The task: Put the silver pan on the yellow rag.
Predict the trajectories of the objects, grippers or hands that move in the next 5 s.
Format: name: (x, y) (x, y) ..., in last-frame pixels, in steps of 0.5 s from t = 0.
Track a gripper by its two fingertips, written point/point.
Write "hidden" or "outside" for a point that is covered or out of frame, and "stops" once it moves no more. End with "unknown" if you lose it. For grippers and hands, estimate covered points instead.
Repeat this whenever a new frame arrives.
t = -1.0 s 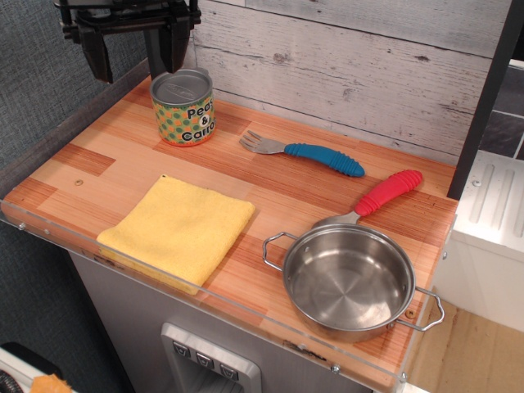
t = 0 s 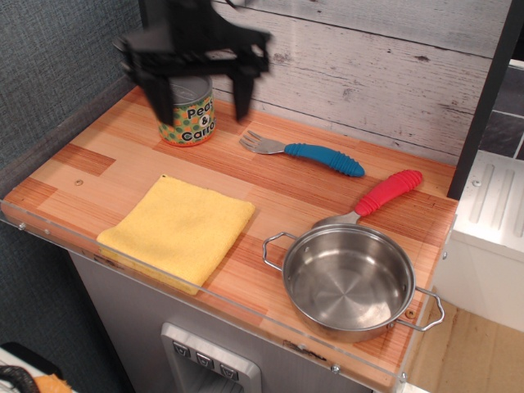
silver pan: (350, 282) (350, 282) (350, 282) (350, 282) (354, 286) (358, 290) (344, 266) (307, 223) (232, 201) (212, 203) (192, 206)
black robot gripper: (167, 125)/(241, 121) (209, 181)/(284, 180) (235, 240)/(309, 239) (258, 289)/(327, 288) (272, 302)/(318, 300) (286, 314)/(310, 311) (275, 290)/(293, 286) (236, 249)/(254, 244) (167, 230)/(184, 223) (150, 231)/(167, 224) (134, 232)/(150, 224)

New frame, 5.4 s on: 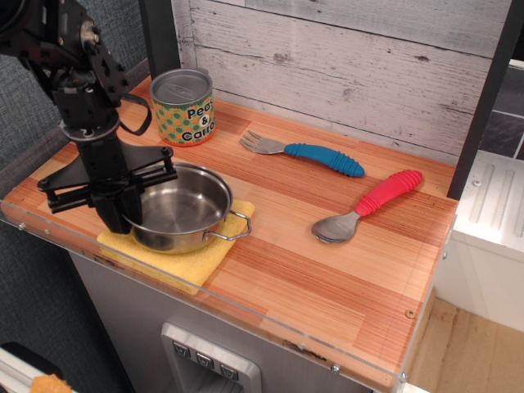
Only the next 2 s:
black robot gripper: (120, 233)/(136, 224) (117, 238)/(137, 228) (93, 236)/(141, 220) (120, 181)/(183, 177) (157, 123)/(228, 128)

